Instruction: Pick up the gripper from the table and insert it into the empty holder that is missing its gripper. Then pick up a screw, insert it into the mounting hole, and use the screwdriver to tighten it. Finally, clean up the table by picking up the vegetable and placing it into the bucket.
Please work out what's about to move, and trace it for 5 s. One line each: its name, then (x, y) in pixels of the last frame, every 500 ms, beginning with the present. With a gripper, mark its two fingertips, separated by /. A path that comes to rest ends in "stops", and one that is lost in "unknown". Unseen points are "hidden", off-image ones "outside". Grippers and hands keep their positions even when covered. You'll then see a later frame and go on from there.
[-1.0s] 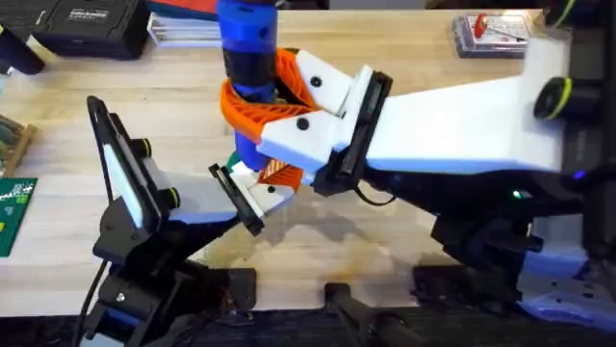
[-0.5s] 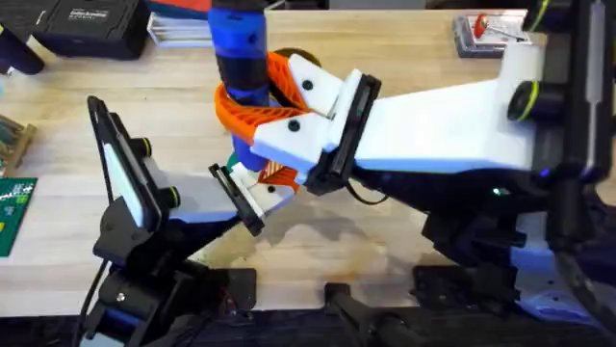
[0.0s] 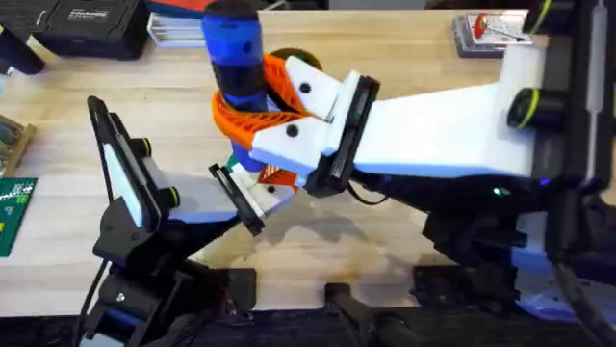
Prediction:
blue electric screwdriver: (242, 85) (202, 14) (355, 44) (404, 81) stops
left gripper: (303, 155)/(304, 158) (303, 155)/(304, 158) (303, 155)/(304, 158) (303, 155)/(304, 158) (300, 152)/(307, 162) (285, 136)/(318, 174) (259, 128)/(303, 162) (207, 138)/(256, 150) (213, 158)/(251, 169) (227, 157)/(237, 161) (223, 143)/(231, 146)
right gripper: (217, 93)/(241, 58) (130, 0)/(168, 0) (325, 47)/(342, 29) (386, 88)/(395, 68) (388, 110)/(400, 66) (395, 114)/(407, 64) (414, 92)/(420, 78) (417, 84)/(423, 74) (414, 86)/(420, 77) (404, 95)/(409, 89) (403, 95)/(408, 89)

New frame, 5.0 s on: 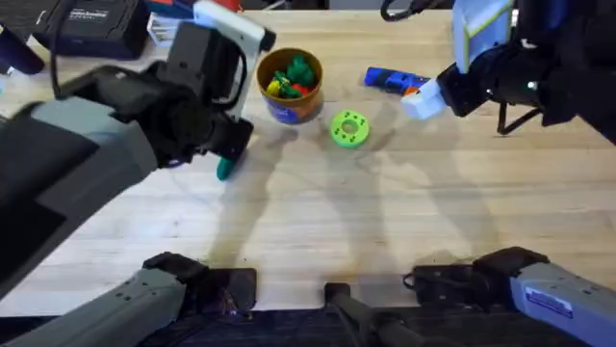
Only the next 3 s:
green toy vegetable: (229, 162) (229, 162) (229, 162) (229, 159) (253, 90) (269, 56) (272, 67)
left gripper: (223, 143)/(231, 146) (198, 145)/(254, 159) (197, 154)/(252, 166) (220, 154)/(238, 160) (244, 85)/(261, 91) (257, 49)/(281, 56) (255, 57)/(289, 66)

